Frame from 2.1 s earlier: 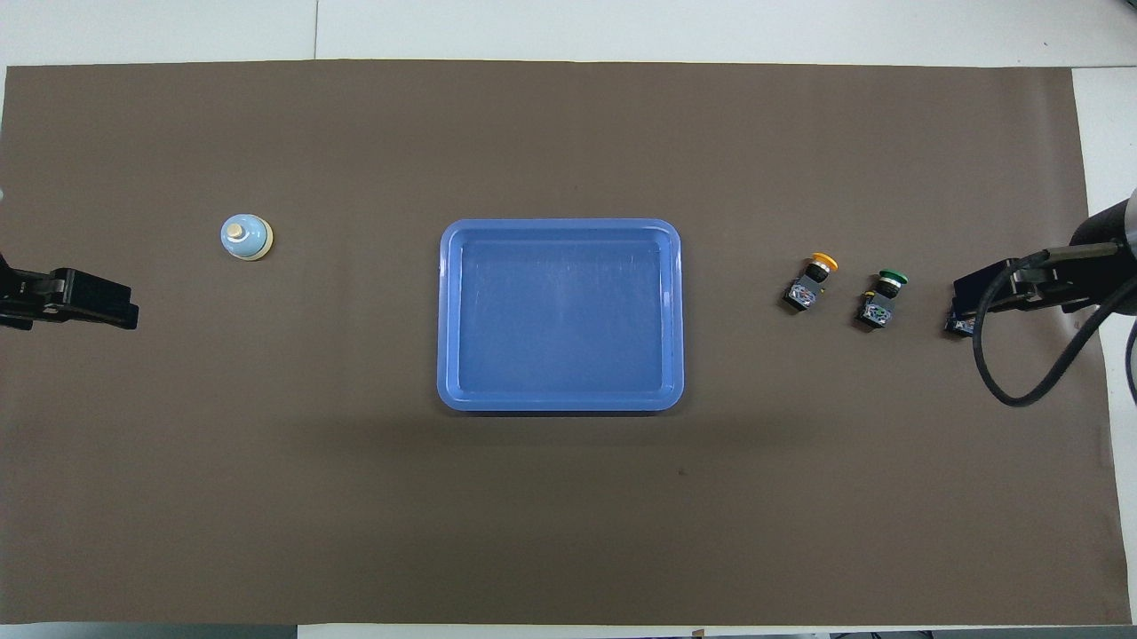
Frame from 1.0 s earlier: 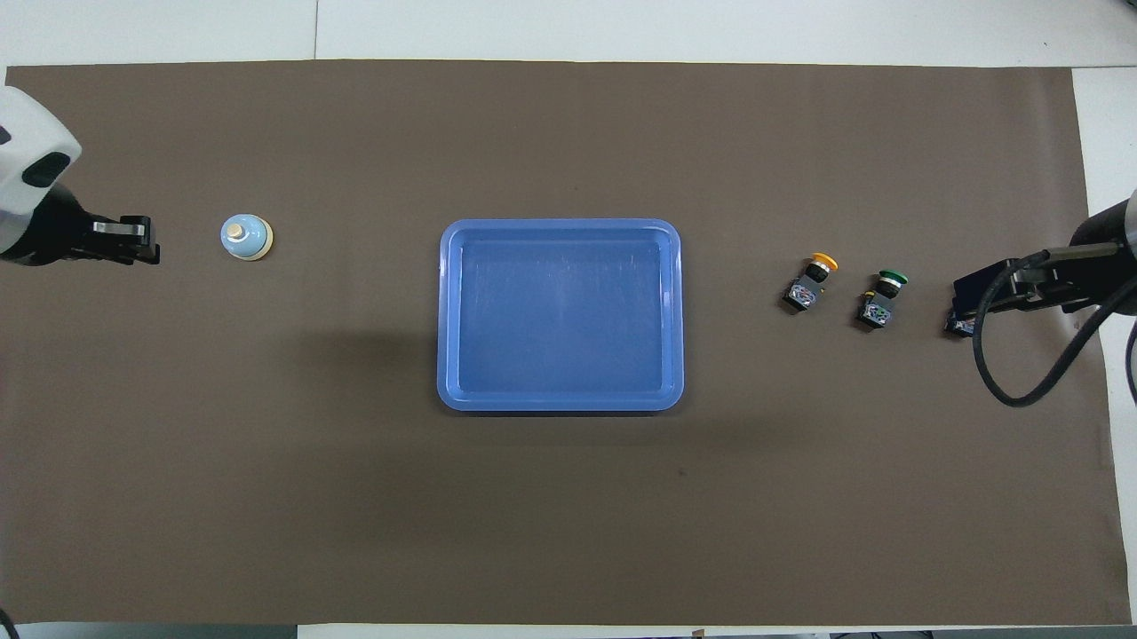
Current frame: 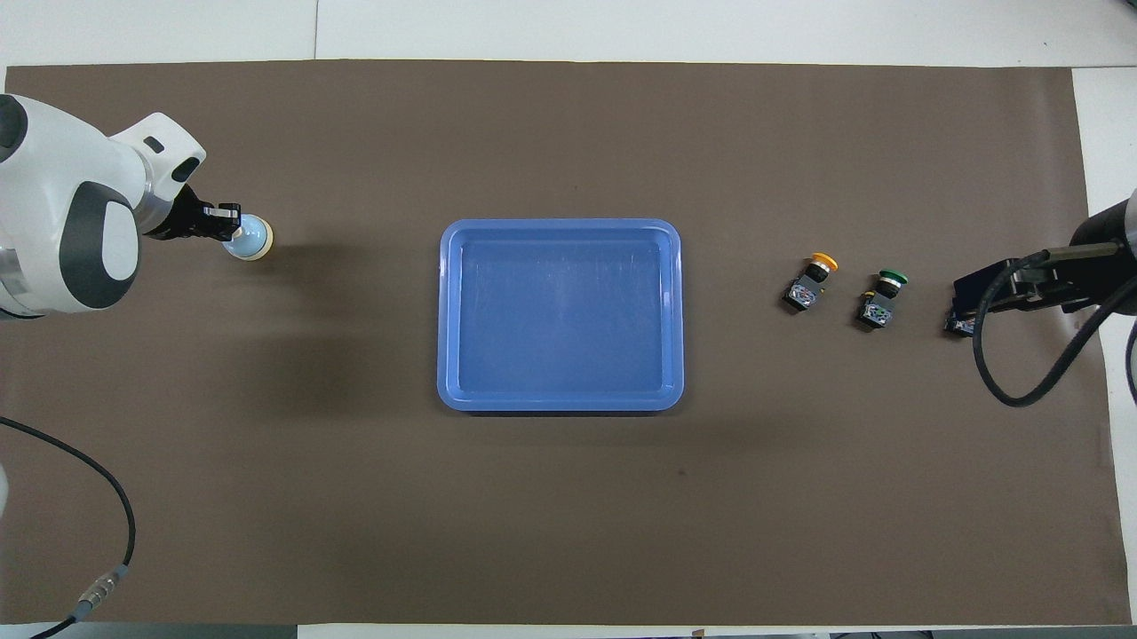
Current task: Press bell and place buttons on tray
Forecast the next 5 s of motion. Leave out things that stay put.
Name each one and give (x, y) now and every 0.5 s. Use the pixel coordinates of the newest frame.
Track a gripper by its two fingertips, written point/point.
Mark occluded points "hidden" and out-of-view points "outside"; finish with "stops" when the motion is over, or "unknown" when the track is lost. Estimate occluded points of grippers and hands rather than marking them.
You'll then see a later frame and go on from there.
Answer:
left gripper: (240, 227)/(240, 234) (238, 228)/(236, 235) (167, 237)/(167, 246) (119, 280)/(119, 290) (126, 303)/(126, 313) stops
right gripper: (954, 289)/(956, 311) (954, 289)/(956, 311) (954, 289)/(956, 311) (954, 289)/(956, 311) (954, 289)/(956, 311) (954, 289)/(956, 311) (952, 289)/(954, 310) (910, 287)/(914, 309) (845, 293)/(852, 317) (795, 278)/(811, 304) (789, 273)/(817, 298)

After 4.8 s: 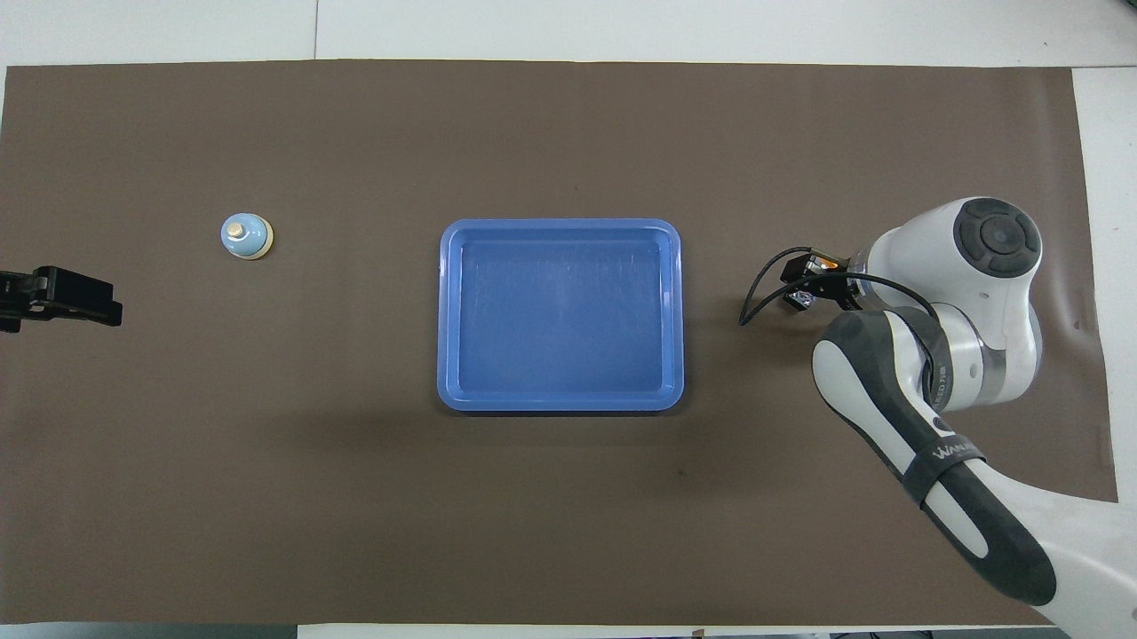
yellow push button: (810, 282) (810, 282) (807, 281) (796, 276) (751, 263) (642, 297) (619, 317) (618, 329) stops
right gripper: (789, 275)/(814, 300) (789, 270)/(822, 293) (795, 273)/(818, 288) (786, 269)/(807, 283) (741, 256)/(762, 269) (631, 292)/(652, 301) (608, 312)/(630, 321) (608, 324)/(629, 333) (599, 323)/(638, 337) (667, 271)/(701, 287) (804, 244)/(836, 265)

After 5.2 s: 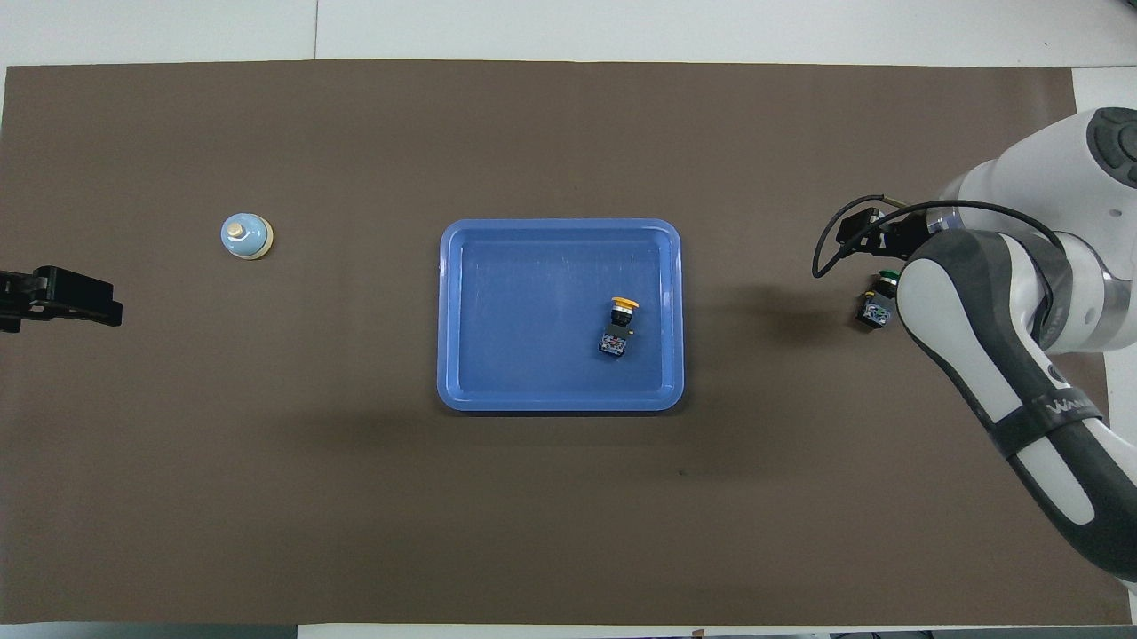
green push button: (881, 300) (881, 300) (881, 300) (875, 298) (850, 277) (766, 271) (611, 329) hidden hidden hidden hidden
right gripper: (847, 236)/(878, 257) (859, 277)/(893, 300) (862, 287)/(895, 310) (864, 291)/(885, 303) (839, 270)/(860, 282) (755, 264)/(776, 276) (600, 323)/(622, 332) (530, 343)/(551, 350) (537, 328)/(558, 335) (535, 325)/(560, 334) (526, 323)/(565, 336)

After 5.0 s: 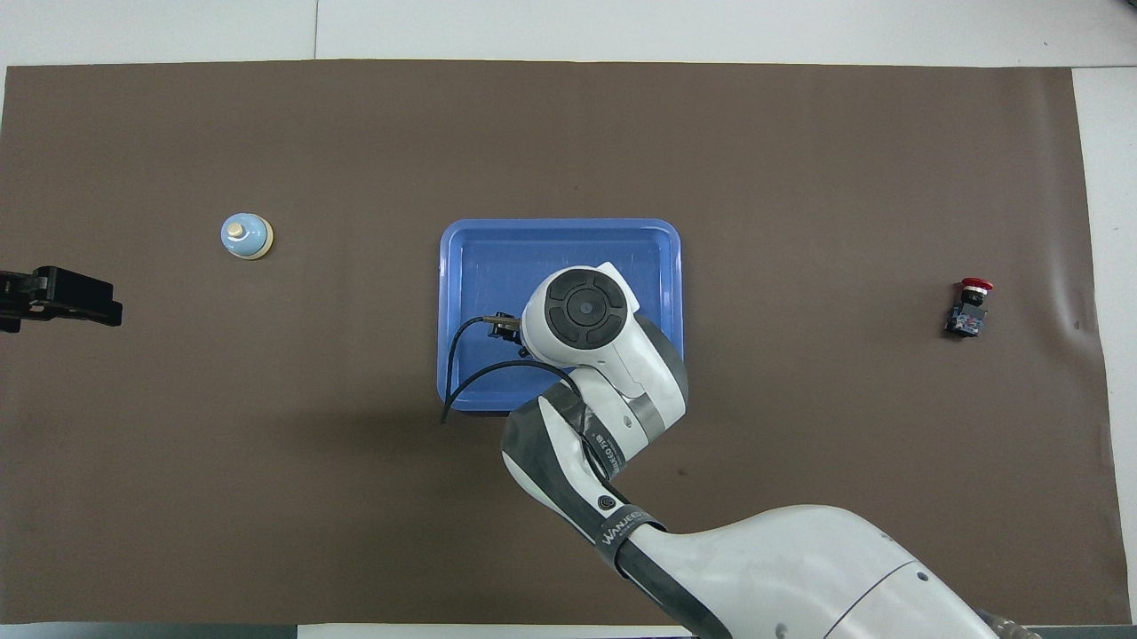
red push button: (968, 309) (968, 309) hidden (968, 309) (967, 309) (965, 309) (961, 310) (956, 312) (871, 273) (695, 282) (555, 316)
right gripper: (524, 327)/(563, 339) (593, 271)/(633, 287) (790, 212)/(826, 234) (925, 239)/(956, 259) (947, 277)/(982, 298) (947, 294)/(984, 314) (951, 301)/(974, 313) (946, 305)/(969, 316) (860, 266)/(883, 277) (684, 276)/(707, 286) (545, 311)/(567, 319)

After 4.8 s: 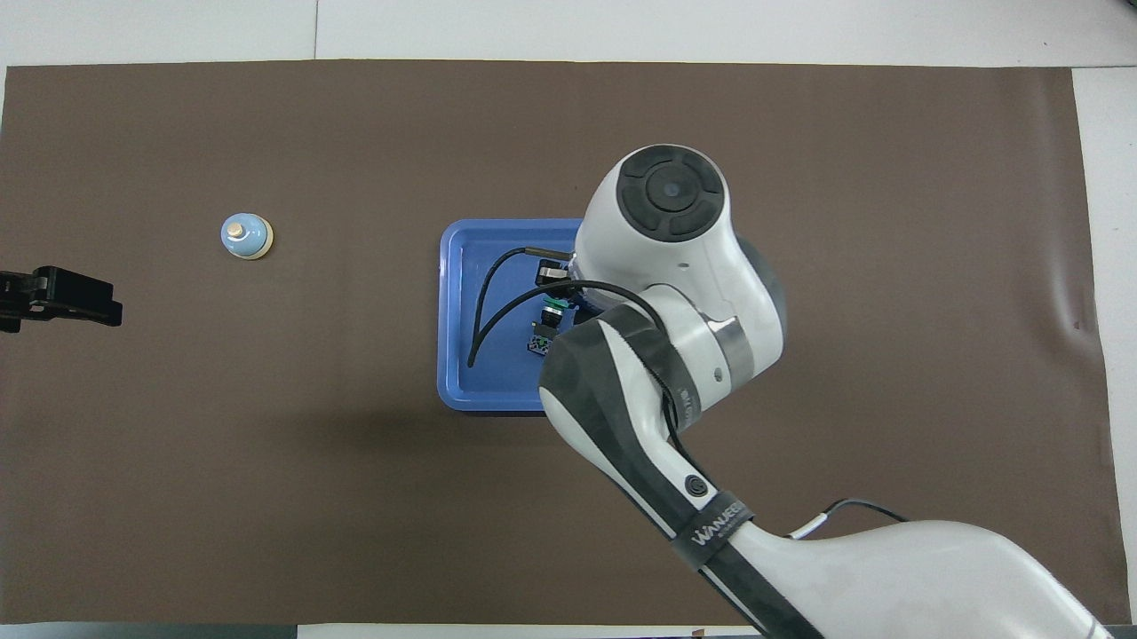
red push button: (585, 305) (497, 338) (481, 349) hidden (480, 346) stops
left gripper: (121, 309)/(121, 319) (121, 309)/(121, 319) (121, 309)/(121, 319) (121, 309)/(121, 319) (121, 309)/(121, 319) (121, 309)/(121, 319) (121, 309)/(121, 319) (124, 303)/(122, 313) (192, 244)/(190, 253) (233, 224)/(231, 231) (241, 219)/(239, 226)
right gripper: (574, 300)/(597, 309) (486, 333)/(507, 340) (470, 344)/(491, 351) (458, 321)/(493, 332) (503, 255)/(544, 271) (641, 202)/(678, 221) (760, 181)/(785, 204) (858, 198)/(865, 226) (931, 274)/(932, 298) (941, 284)/(943, 307) (946, 284)/(948, 307)

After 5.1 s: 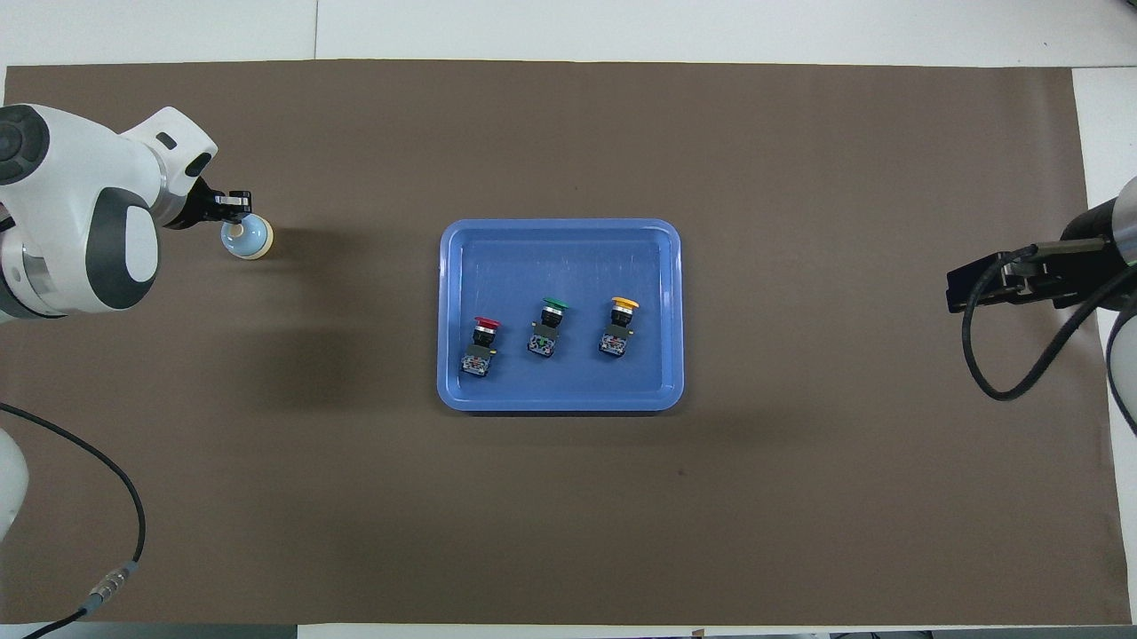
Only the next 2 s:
left gripper: (242, 218)/(240, 225) (178, 215)/(178, 224) (129, 277)/(129, 287) (150, 292)/(149, 302) (153, 294)/(151, 305)

